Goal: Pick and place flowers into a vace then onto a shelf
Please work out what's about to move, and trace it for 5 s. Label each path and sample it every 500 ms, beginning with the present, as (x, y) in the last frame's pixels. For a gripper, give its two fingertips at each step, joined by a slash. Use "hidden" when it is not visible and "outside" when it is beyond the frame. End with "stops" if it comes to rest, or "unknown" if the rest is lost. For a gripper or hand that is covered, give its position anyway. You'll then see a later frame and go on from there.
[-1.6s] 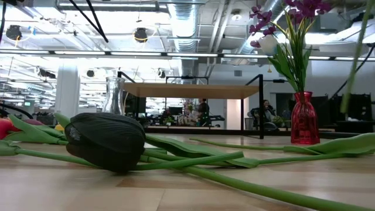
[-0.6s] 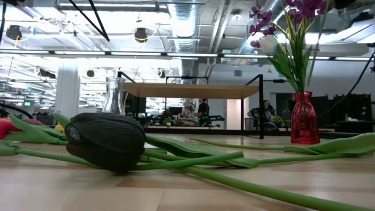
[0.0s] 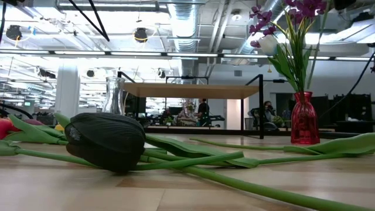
pink tulip: (323, 21) (321, 24) (319, 27) (318, 30) (316, 33) (316, 36) (316, 40) (314, 45) (312, 49) stops
robot's right gripper: outside outside (323, 4)/(323, 4) (321, 6)/(321, 6) (318, 8)/(318, 8) (317, 15)/(317, 16) (317, 24)/(317, 24) (311, 34)/(311, 34) (307, 40)/(307, 40) (307, 43)/(307, 43) (308, 37)/(307, 39)

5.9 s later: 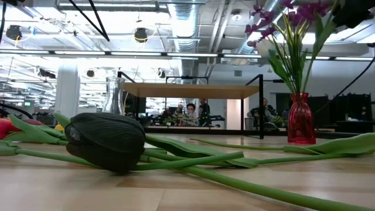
robot's right gripper: (333, 23)/(329, 28) (349, 30)/(340, 40) outside outside outside outside outside outside outside outside outside

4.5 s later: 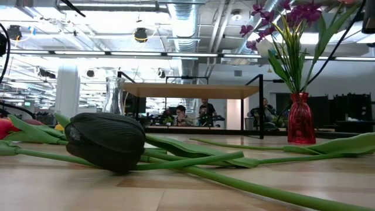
long-stemmed tulip with broad leaves: (313, 146) (311, 147) (313, 128) (316, 109) (319, 90) (299, 53) (288, 43) (285, 42) (279, 41) (279, 41) (278, 45)
black tulip: (106, 143) (107, 142) (111, 141) (114, 141) (118, 141) stops
red tulip: (205, 153) (205, 153) (208, 153) (211, 153) (214, 152) stops
robot's left gripper: outside outside outside outside outside outside (152, 6)/outside (244, 48)/(243, 32) (264, 78)/(272, 73) (268, 77)/(272, 71) (258, 82)/(258, 82)

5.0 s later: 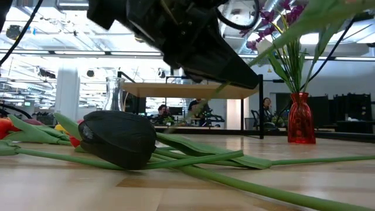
long-stemmed tulip with broad leaves: (278, 45) (284, 11) hidden hidden hidden hidden hidden hidden hidden hidden hidden
robot's left gripper: (258, 82)/(258, 82) (212, 54)/(212, 54) outside outside outside outside outside outside outside stops

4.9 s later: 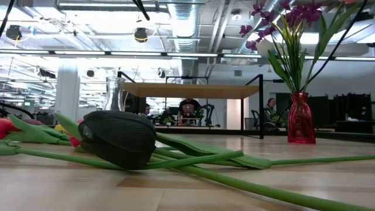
long-stemmed tulip with broad leaves: hidden hidden hidden hidden hidden (292, 18) (296, 20) (299, 22) (299, 25) (299, 27) (299, 28)

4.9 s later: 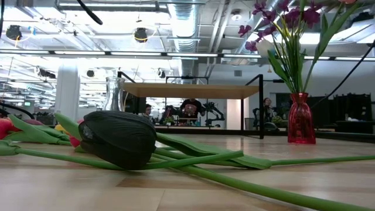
pink tulip: (320, 52) (320, 52) (320, 52) (320, 52) (322, 53) (324, 53) (328, 54) (331, 53) (331, 52) stops
long-stemmed tulip with broad leaves: (299, 28) (297, 30) (296, 33) (296, 36) (297, 42) (298, 48) (302, 53) (305, 55) (308, 56) stops
red glass vase: (301, 118) (301, 118) (301, 118) (301, 118) (301, 118) (301, 118) (304, 118) (309, 118) stops
purple flower sprig: (289, 52) (289, 52) (289, 52) (289, 52) (289, 52) (289, 52) (292, 53) (296, 53) (299, 52) stops
white and blue tulip: (284, 78) (284, 78) (284, 78) (284, 78) (284, 78) (284, 78) (285, 79) (290, 79) stops
robot's right gripper: outside outside outside outside (290, 5)/(290, 5) (289, 16)/(289, 16) (290, 26)/(290, 26) (290, 30)/(290, 30) (289, 23)/(293, 27) outside/(305, 4) outside

